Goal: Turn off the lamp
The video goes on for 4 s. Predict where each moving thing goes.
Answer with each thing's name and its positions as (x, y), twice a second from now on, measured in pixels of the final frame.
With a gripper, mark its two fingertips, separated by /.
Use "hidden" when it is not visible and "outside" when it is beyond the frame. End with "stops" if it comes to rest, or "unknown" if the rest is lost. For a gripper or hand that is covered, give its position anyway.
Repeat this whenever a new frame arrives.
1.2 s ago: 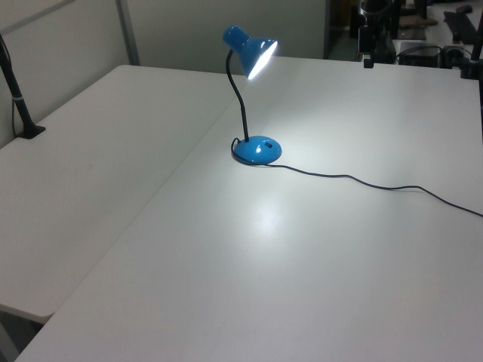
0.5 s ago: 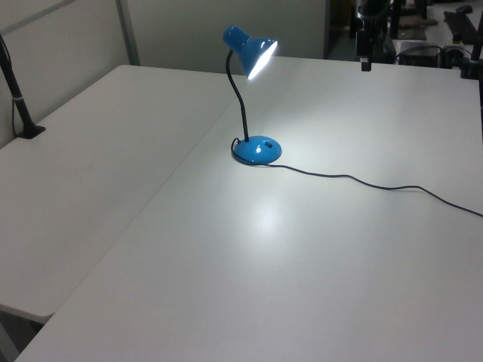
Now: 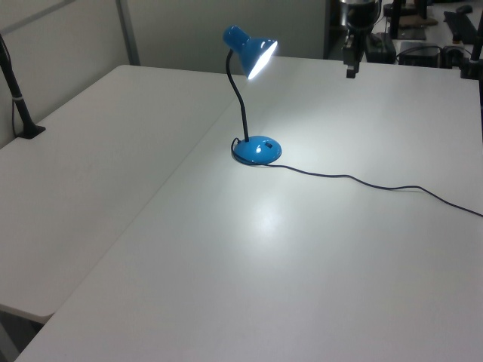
gripper: (353, 73)/(349, 78) (313, 100)/(313, 100) (298, 120)/(298, 120) (286, 134)/(286, 134) (275, 142)/(275, 142) (271, 146)/(271, 146) (270, 147)/(270, 147) (291, 142)/(291, 142) (341, 101)/(337, 106)

